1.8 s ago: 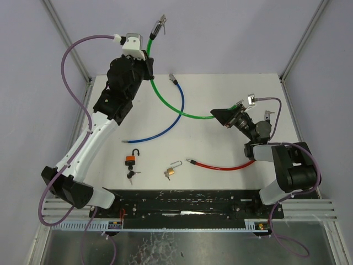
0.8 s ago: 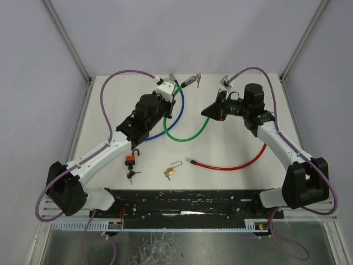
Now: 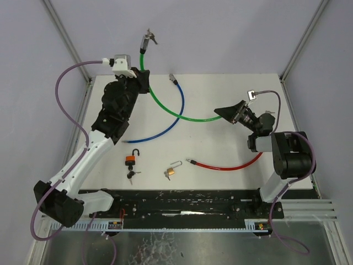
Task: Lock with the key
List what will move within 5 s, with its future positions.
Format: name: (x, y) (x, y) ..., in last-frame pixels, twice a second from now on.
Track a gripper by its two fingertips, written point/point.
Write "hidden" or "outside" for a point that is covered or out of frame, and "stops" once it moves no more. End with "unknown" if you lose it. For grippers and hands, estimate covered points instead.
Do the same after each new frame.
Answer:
green cable lock: (181, 87) (180, 79) (182, 81) (184, 81) (188, 85) (188, 100) (185, 114) (185, 119) (184, 120) stops
silver keys of green cable lock: (152, 36) (139, 28) (139, 27) (143, 31) (156, 40) (191, 65) (204, 81) (206, 86) stops
robot's left gripper: (145, 70)/(147, 70) (141, 65)/(143, 64) (143, 64)/(145, 64) (143, 65)/(145, 64) (150, 69)/(152, 69) (175, 89)/(177, 91) (182, 101)/(184, 103) (181, 101)/(183, 102) (182, 100)/(183, 102) stops
robot's right gripper: (215, 109)/(215, 110) (214, 111)/(215, 111) (212, 108)/(215, 107) (214, 105)/(215, 105) (212, 100)/(213, 99) (198, 115)/(199, 114) (194, 127)/(194, 126) (193, 129)/(193, 128) (193, 131)/(193, 130) (193, 134)/(192, 133) (193, 135)/(192, 134)

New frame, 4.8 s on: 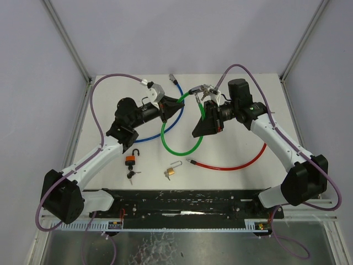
green cable lock: (184, 121) (183, 121) (182, 121) (181, 122) (181, 122) (182, 122) (183, 121) (185, 120) (186, 120) (187, 122) (190, 133)
silver keys of green cable lock: (206, 89) (206, 88) (205, 88) (205, 89) (206, 92) (206, 92) (206, 90) (206, 89) (210, 91) (213, 95) (213, 114)
robot's left gripper: (184, 102)/(185, 104) (184, 102)/(185, 104) (183, 103)/(184, 105) (179, 103)/(181, 105) (176, 105)/(177, 107) (179, 108)/(180, 111) (181, 108)/(181, 110) (179, 108)/(180, 111) (180, 109)/(181, 111) (182, 108)/(182, 111) (186, 122)/(187, 124)
robot's right gripper: (193, 135)/(192, 134) (193, 135)/(192, 133) (193, 133)/(192, 132) (193, 133)/(192, 132) (192, 135)/(192, 134) (195, 133)/(195, 132) (196, 133)/(196, 132) (200, 129)/(200, 128) (201, 129)/(201, 128) (202, 130)/(202, 129) (203, 138)/(203, 136)

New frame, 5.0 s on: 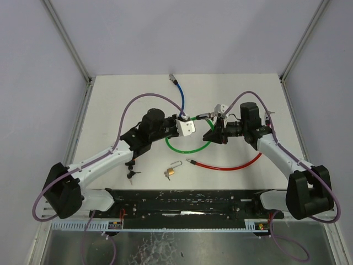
silver keys of green cable lock: (213, 115) (208, 115) (209, 113) (212, 118) (214, 122) stops
robot's right gripper: (203, 138)/(203, 136) (202, 137)/(203, 136) (200, 129)/(200, 127) (200, 131)/(202, 128) (204, 132)/(207, 125) (215, 136)/(218, 126) (229, 129)/(233, 115) (218, 126)/(219, 118) (216, 127)/(217, 122) (215, 123)/(216, 121) (216, 123)/(216, 123)

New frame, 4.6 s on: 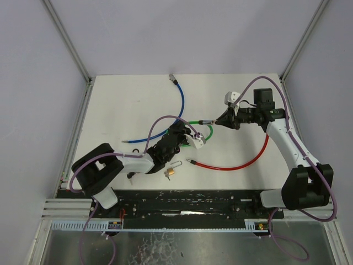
silver keys of green cable lock: (215, 122) (216, 123) (217, 124) (218, 125) (217, 123) (217, 123) (217, 122) (219, 121) (220, 119) (222, 118) (225, 120)
robot's left gripper: (182, 121)/(183, 122) (184, 121)/(184, 123) (185, 123)/(186, 124) (185, 121)/(185, 123) (185, 122)/(185, 123) (185, 122)/(185, 123) (185, 122)/(186, 123) (188, 123)/(188, 125) (188, 120)/(189, 121) (190, 118)/(190, 120) (192, 118)/(193, 119)
robot's right gripper: (215, 123)/(215, 122) (217, 124)/(217, 124) (219, 126)/(219, 126) (223, 131)/(222, 126) (220, 127)/(220, 120) (217, 124)/(217, 124) (217, 121)/(217, 121) (220, 121)/(220, 121) (222, 118)/(222, 118) (223, 118)/(223, 118) (233, 126)/(233, 115)

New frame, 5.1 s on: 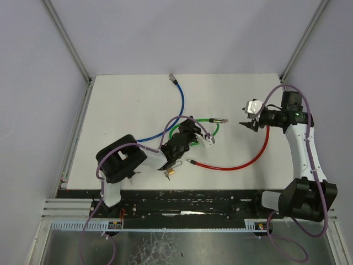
green cable lock: (195, 132) (194, 133) (194, 133) (194, 133) (194, 133) (195, 137) (195, 144) (194, 145) (192, 146) stops
silver keys of green cable lock: (226, 121) (225, 122) (225, 122) (225, 123) (225, 122) (225, 124) (224, 127) (223, 129) (222, 130) stops
robot's left gripper: (192, 118)/(193, 119) (192, 119)/(192, 120) (192, 119)/(193, 120) (192, 119)/(193, 120) (192, 119)/(193, 120) (192, 119)/(193, 121) (191, 123)/(192, 125) (190, 123)/(191, 124) (189, 124)/(189, 125) stops
robot's right gripper: (239, 123)/(241, 110) (230, 131)/(234, 118) (225, 127)/(226, 117) (223, 125)/(223, 123) (223, 124)/(223, 124) (229, 117)/(229, 117) (230, 122)/(230, 122) (229, 123)/(229, 123) (230, 130)/(229, 128) (227, 129)/(227, 118) (225, 134)/(225, 124)

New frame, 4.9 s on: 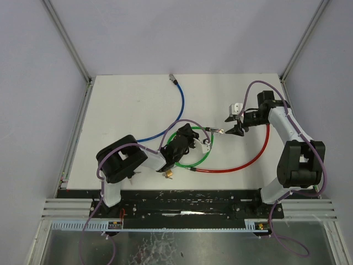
green cable lock: (191, 147) (191, 147) (191, 147) (191, 147) (190, 144) (190, 138) (191, 133) (190, 140) (189, 145) stops
silver keys of green cable lock: (221, 131) (221, 132) (220, 132) (220, 132) (220, 127) (220, 120) (220, 116) (219, 122) (217, 125) stops
robot's left gripper: (188, 124)/(188, 126) (188, 124)/(188, 126) (187, 125)/(188, 127) (187, 125)/(188, 127) (187, 126)/(187, 127) (187, 115)/(188, 117) (187, 120)/(187, 121) (186, 124)/(187, 125) (185, 127)/(185, 128) stops
robot's right gripper: (225, 133)/(225, 122) (224, 138)/(224, 130) (219, 143)/(222, 138) (209, 149)/(214, 148) (206, 145)/(206, 145) (207, 123)/(208, 123) (207, 124)/(208, 123) (208, 129)/(210, 123) (209, 136)/(211, 130) (208, 138)/(214, 131) (207, 142)/(207, 142)

